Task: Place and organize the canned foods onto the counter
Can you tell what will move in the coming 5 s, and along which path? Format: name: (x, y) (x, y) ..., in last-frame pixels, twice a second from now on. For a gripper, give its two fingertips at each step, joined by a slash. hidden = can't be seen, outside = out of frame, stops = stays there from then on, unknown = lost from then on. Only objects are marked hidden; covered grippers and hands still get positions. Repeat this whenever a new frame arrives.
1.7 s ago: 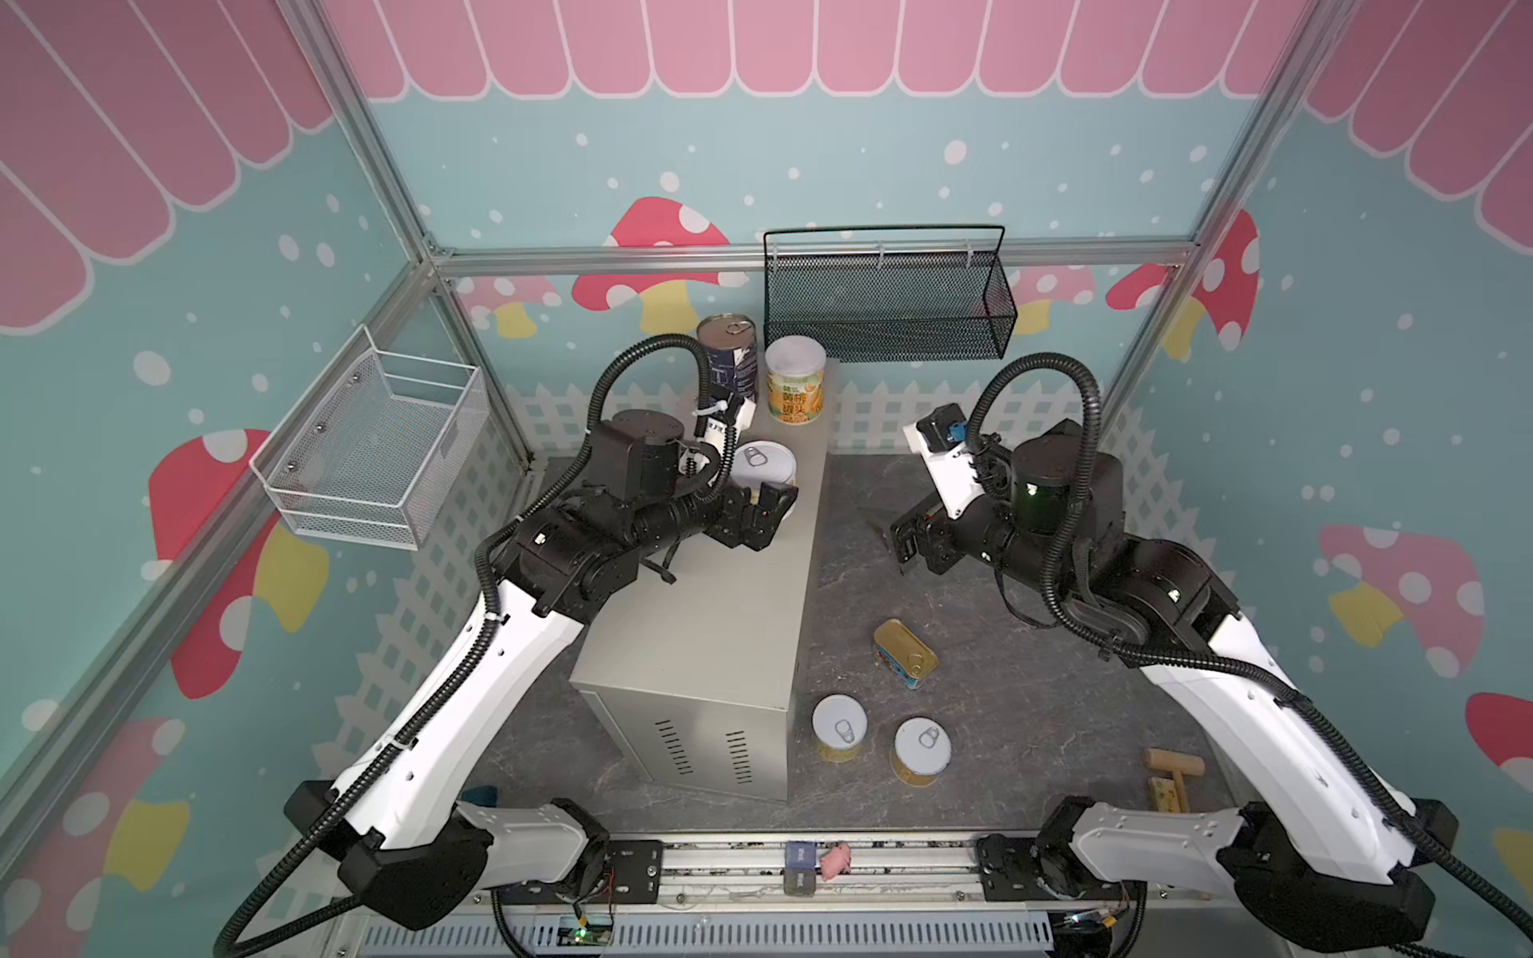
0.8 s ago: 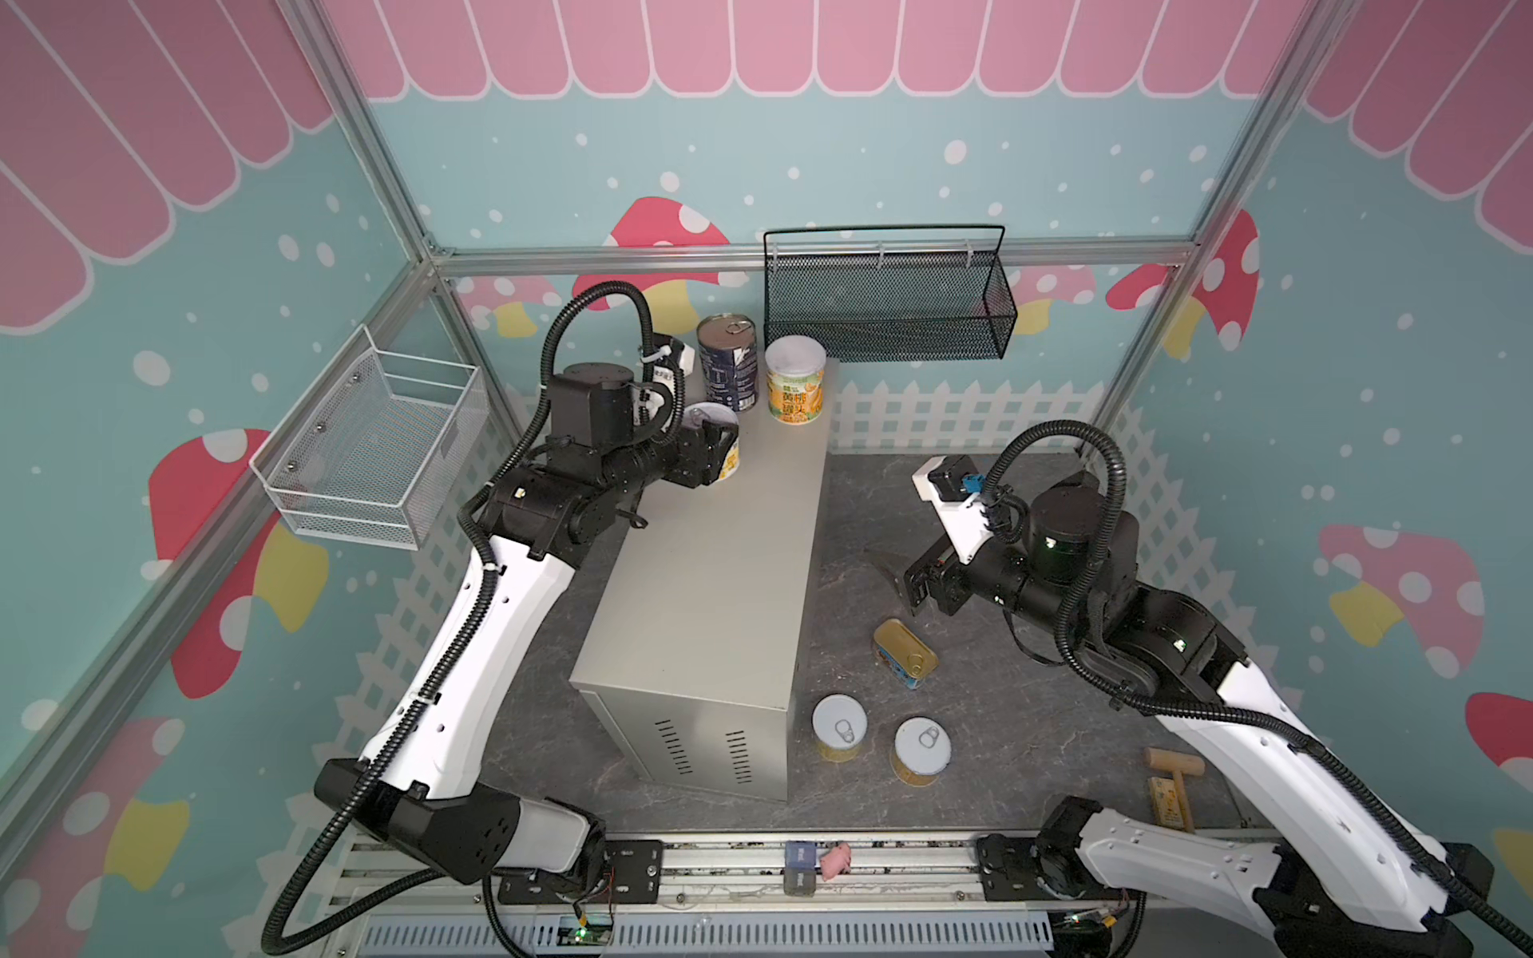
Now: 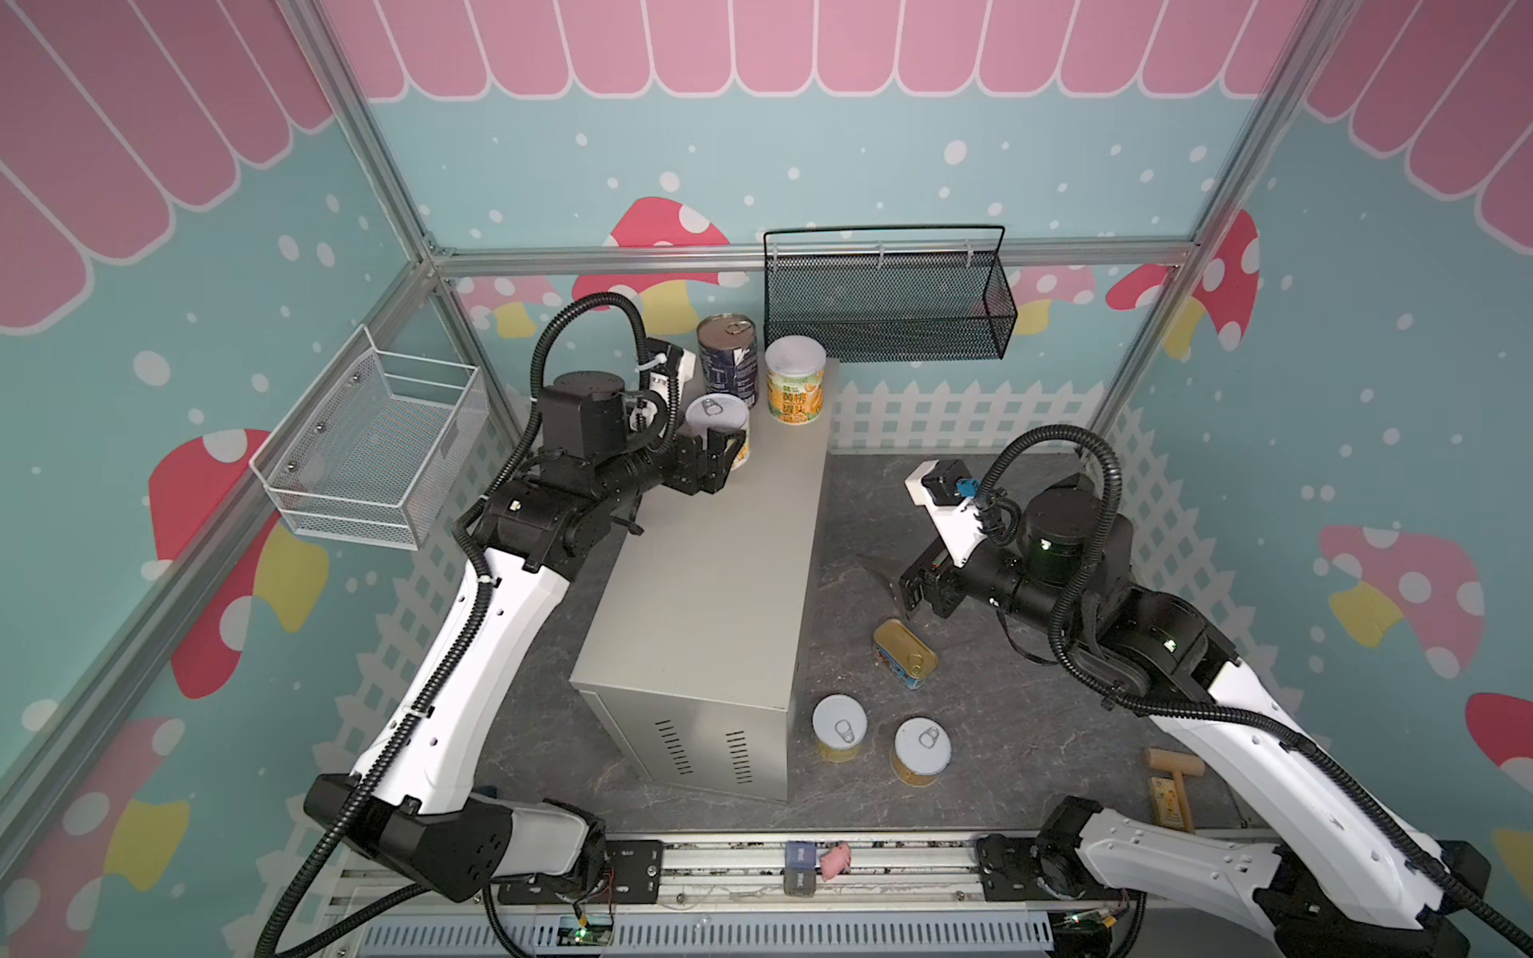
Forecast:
robot's left gripper: (684, 416)/(742, 436) (683, 425)/(740, 444) (689, 430)/(739, 445) (689, 421)/(736, 435) (694, 417)/(740, 430) (685, 418)/(745, 434) (594, 436)/(667, 434) (556, 467)/(621, 446) (572, 466)/(632, 446) (588, 475)/(647, 465) (601, 476)/(657, 473)
robot's right gripper: (859, 555)/(914, 499) (846, 553)/(899, 500) (842, 541)/(896, 489) (839, 540)/(893, 489) (839, 540)/(893, 489) (839, 540)/(893, 489) (840, 512)/(903, 474) (859, 499)/(930, 480) (873, 571)/(940, 552) (851, 700)/(901, 667) (834, 753)/(877, 711)

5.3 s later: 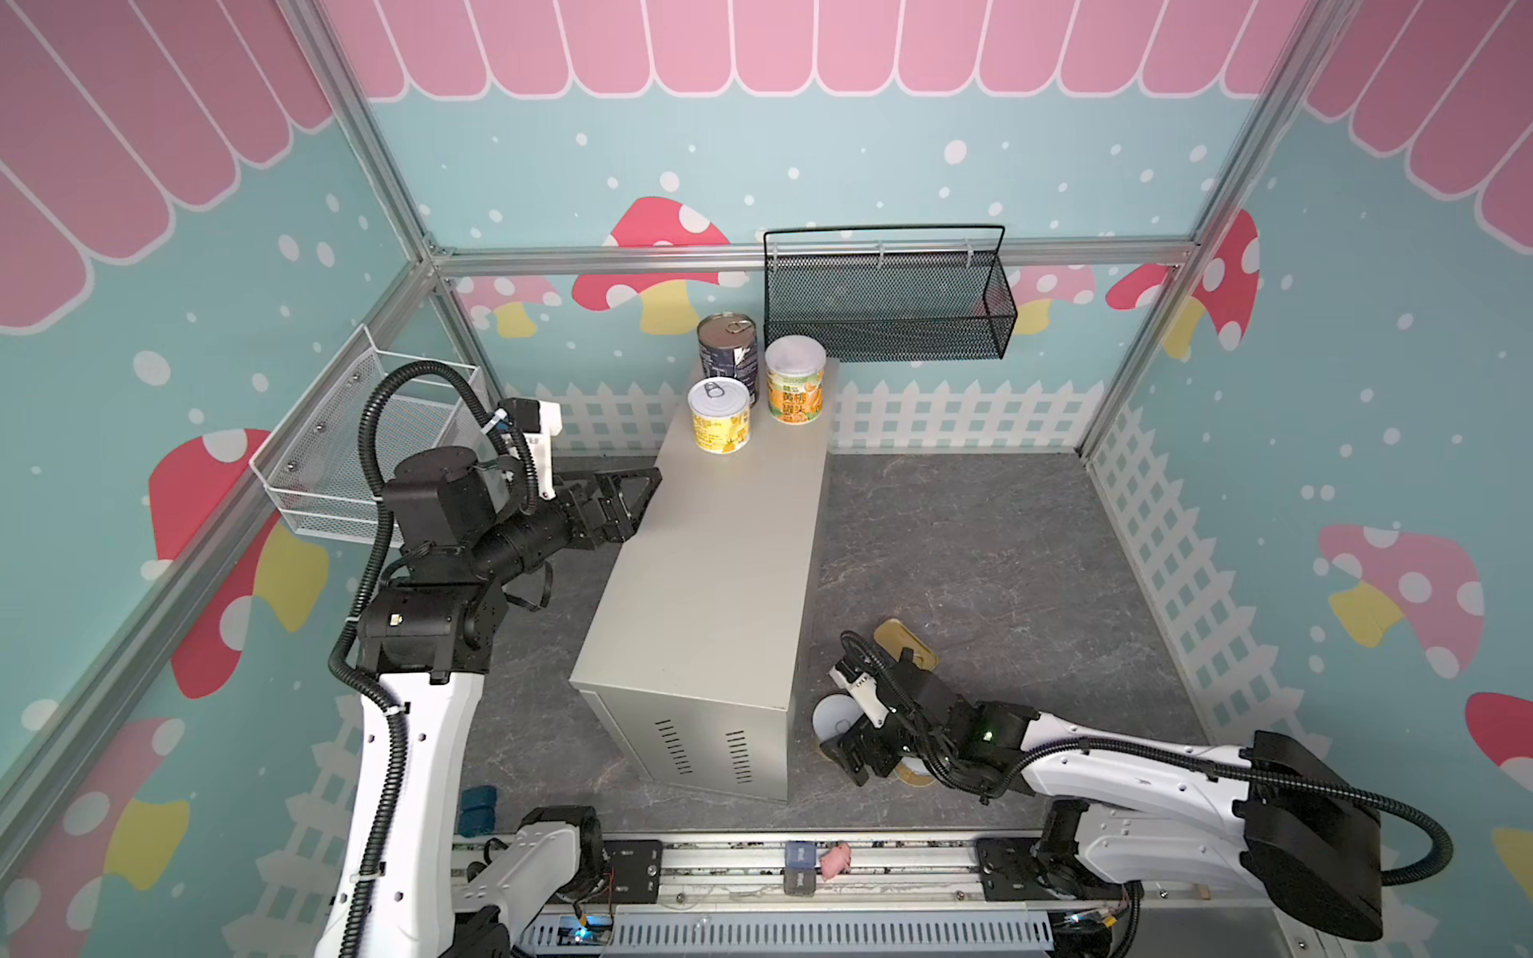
yellow pull-tab can: (838, 726) (840, 725) (850, 709) (862, 672) (878, 617) (858, 527) (795, 479) (788, 479) (788, 477) (788, 475) (783, 460)
robot's left gripper: (601, 476)/(657, 475) (600, 476)/(657, 476) (609, 477)/(663, 479) (731, 502)/(774, 539) (812, 534)/(860, 594) (763, 483)/(828, 541) (654, 453)/(731, 507) (678, 484)/(748, 528) (655, 483)/(727, 519) (644, 493)/(714, 532) (632, 493)/(701, 524)
robot's right gripper: (823, 748)/(864, 706) (818, 743)/(857, 705) (833, 733)/(866, 702) (841, 684)/(879, 655) (865, 627)/(907, 598) (838, 542)/(878, 497) (774, 491)/(810, 446) (766, 490)/(806, 447) (754, 479)/(798, 437) (770, 502)/(815, 460) (760, 475)/(801, 443)

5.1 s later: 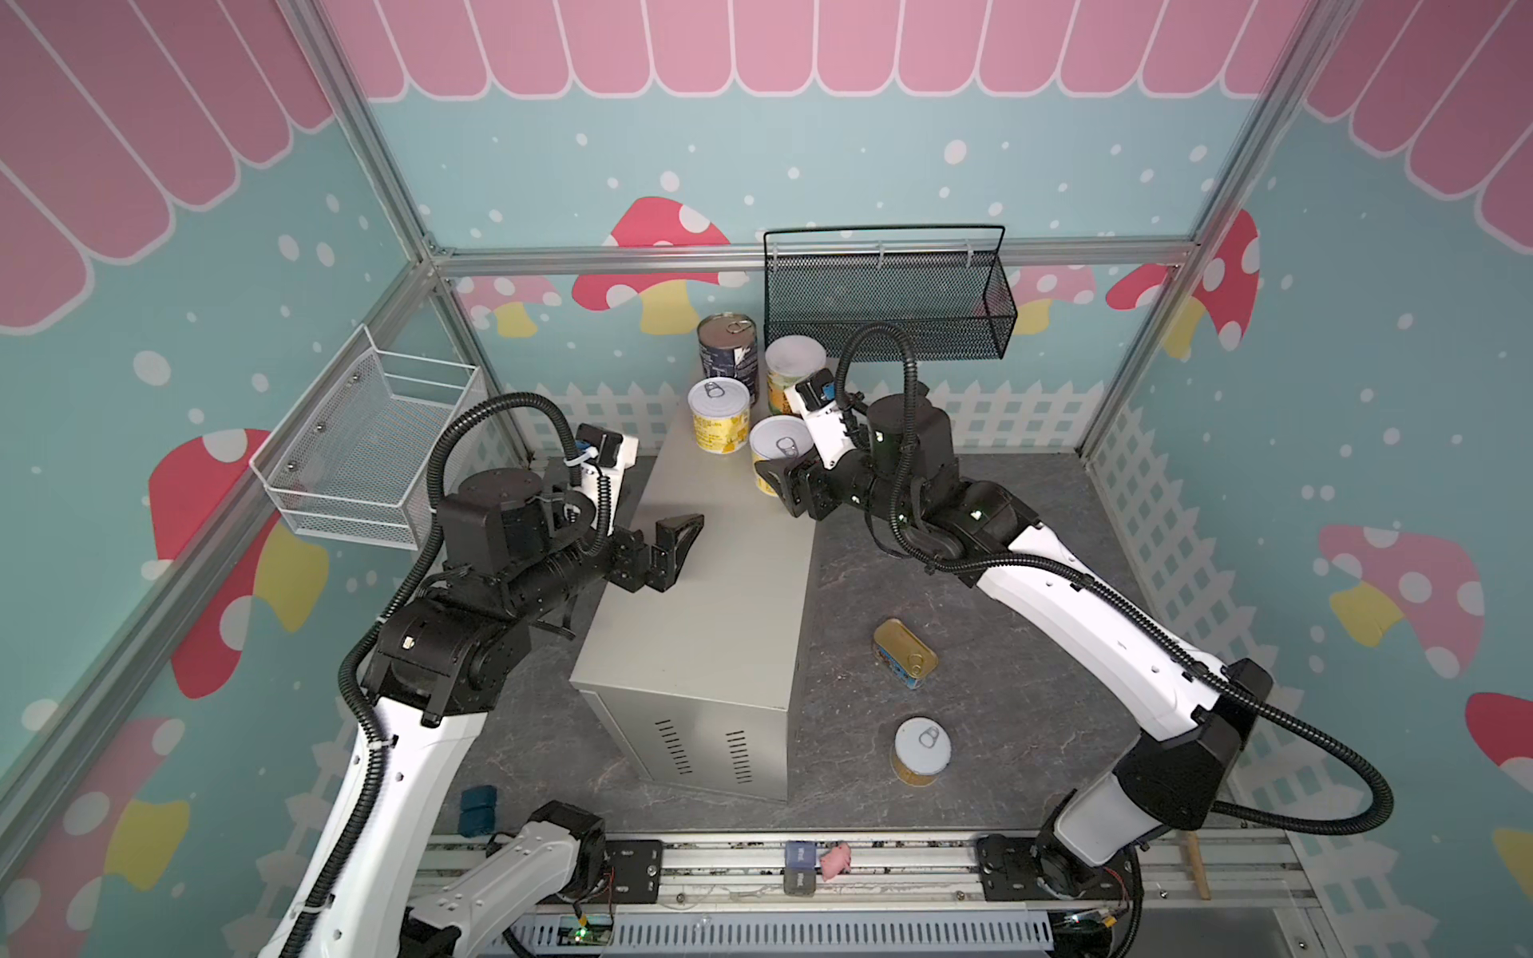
yellow pull-tab can: (781, 455) (784, 441) (788, 430) stops
robot's right gripper: (760, 464)/(802, 434) (762, 441)/(806, 416) (766, 434)/(811, 410) (764, 450)/(819, 423) (788, 467)/(845, 440) (781, 457)/(833, 430) (780, 451)/(824, 428) (780, 447)/(821, 426) (781, 448)/(832, 423) (824, 443)/(882, 422) (821, 440)/(879, 419)

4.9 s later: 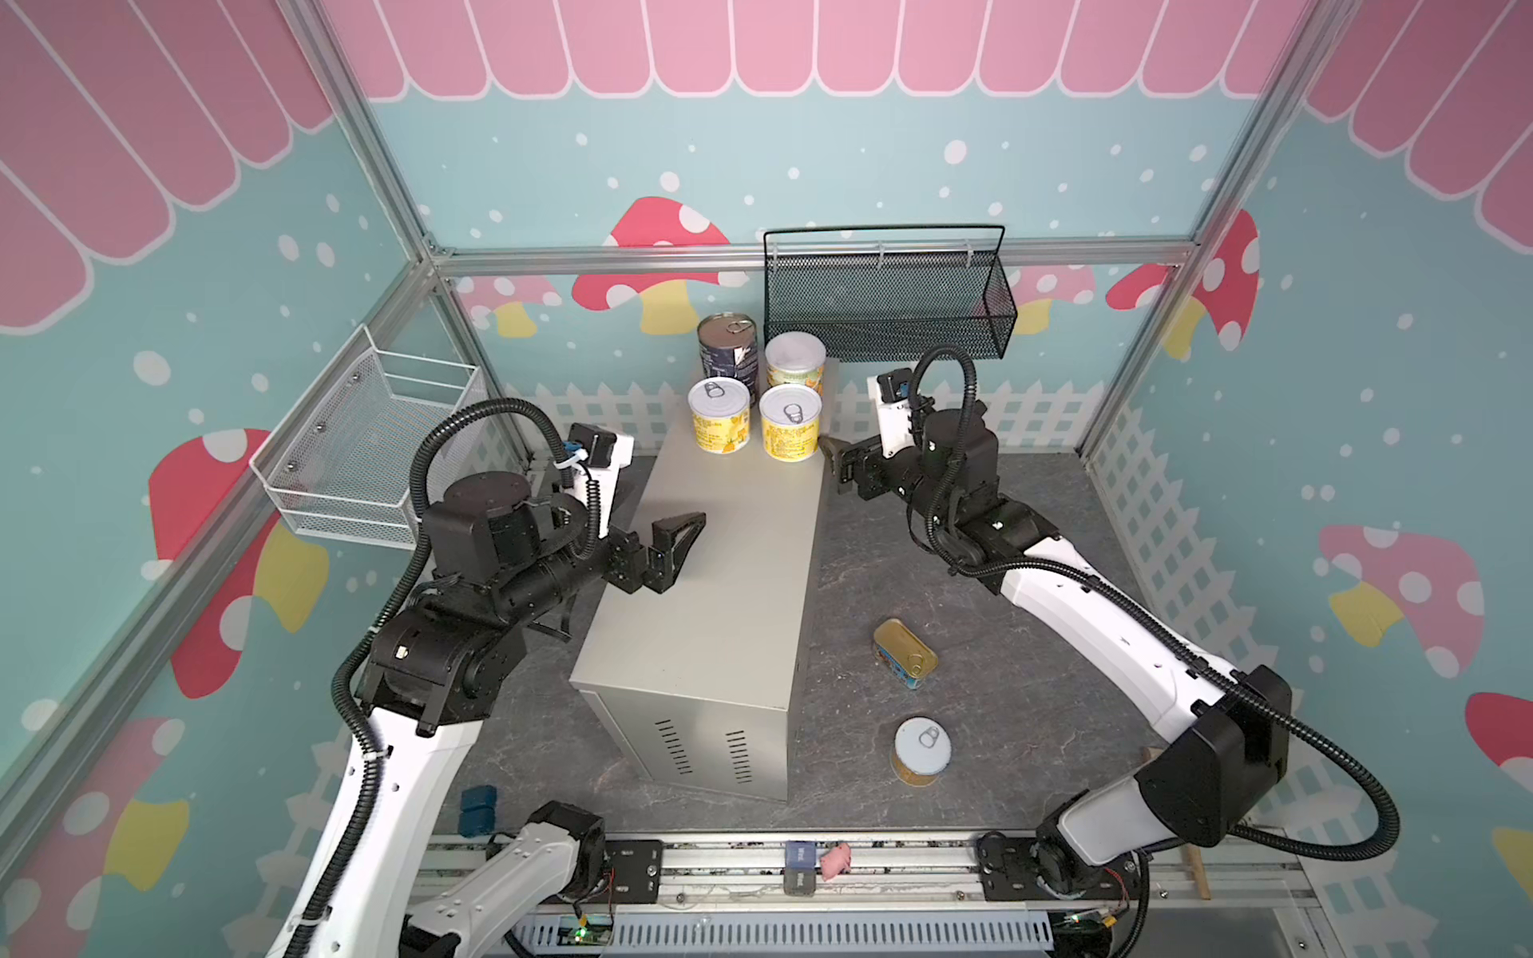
robot's left gripper: (635, 486)/(702, 519) (636, 486)/(703, 519) (635, 486)/(702, 519) (635, 486)/(702, 519) (635, 486)/(702, 519) (635, 486)/(702, 519) (636, 486)/(702, 519) (635, 486)/(702, 519) (632, 487)/(701, 521) (707, 501)/(759, 547) (836, 558)/(883, 630)
robot's right gripper: (821, 439)/(879, 418) (820, 440)/(877, 419) (821, 440)/(878, 419) (820, 441)/(877, 419) (820, 439)/(878, 418) (818, 439)/(875, 417) (818, 438)/(875, 417) (857, 440)/(918, 422) (872, 458)/(934, 442) (911, 546)/(975, 536) (925, 652)/(988, 649)

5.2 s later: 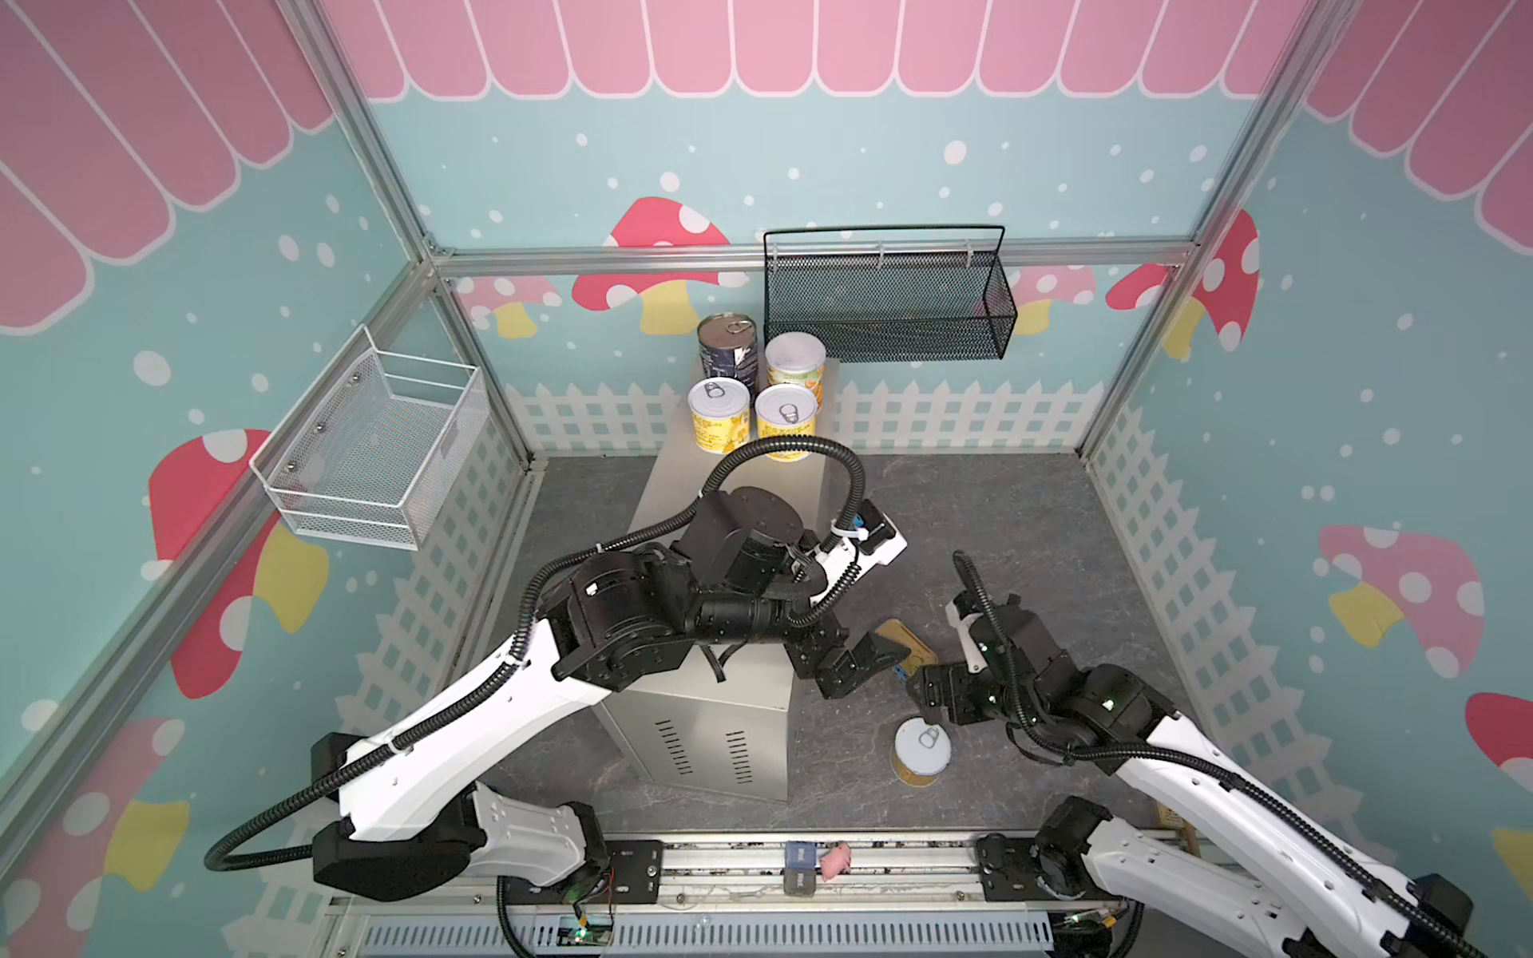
orange-yellow pull-tab can: (920, 750) (920, 750) (920, 750) hidden (879, 544) (843, 518) (795, 502) (767, 513) (762, 512) (762, 511) (751, 502)
robot's left gripper: (858, 575)/(904, 652) (863, 576)/(911, 655) (867, 572)/(916, 652) (862, 568)/(911, 648) (749, 530)/(806, 609) (676, 548)/(738, 610) (655, 526)/(724, 570) (656, 522)/(725, 561) (679, 511)/(747, 547) (720, 495)/(781, 527) (727, 487)/(781, 513)
robot's right gripper: (908, 686)/(969, 678) (887, 751)/(945, 737) (890, 758)/(940, 745) (877, 728)/(924, 712) (862, 622)/(909, 600) (836, 509)/(882, 469) (775, 527)/(807, 480) (741, 525)/(771, 477) (760, 503)/(808, 443) (853, 511)/(915, 451) (842, 558)/(894, 493)

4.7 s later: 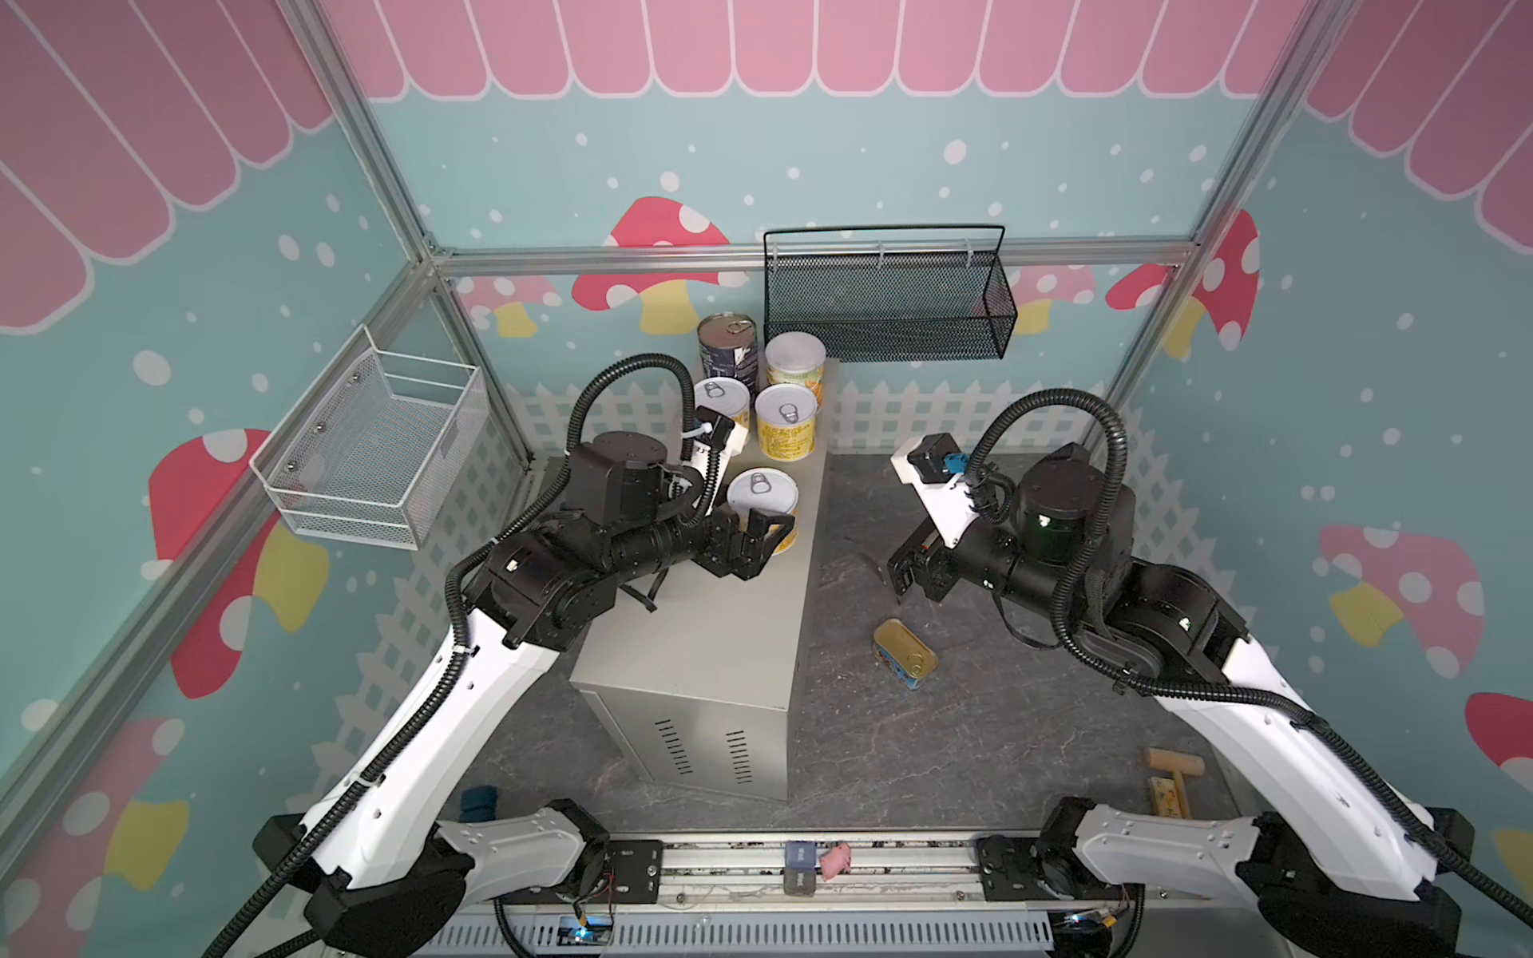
orange-yellow pull-tab can: (762, 510) (743, 497) (716, 479) (704, 473) (699, 461) stops
robot's left gripper: (733, 492)/(790, 522) (715, 483)/(766, 505) (691, 467)/(740, 485) (683, 467)/(731, 485) (678, 450)/(725, 467) (674, 460)/(734, 482) (608, 486)/(680, 502) (573, 477)/(638, 472) (588, 463)/(644, 456) (606, 459)/(655, 451) (621, 461)/(669, 455)
robot's right gripper: (847, 538)/(905, 477) (837, 564)/(886, 497) (824, 565)/(871, 498) (818, 571)/(863, 504) (815, 577)/(860, 509) (815, 576)/(859, 508) (796, 543)/(844, 485) (760, 504)/(795, 479) (738, 489)/(767, 475) (739, 485)/(783, 470) (756, 491)/(814, 474)

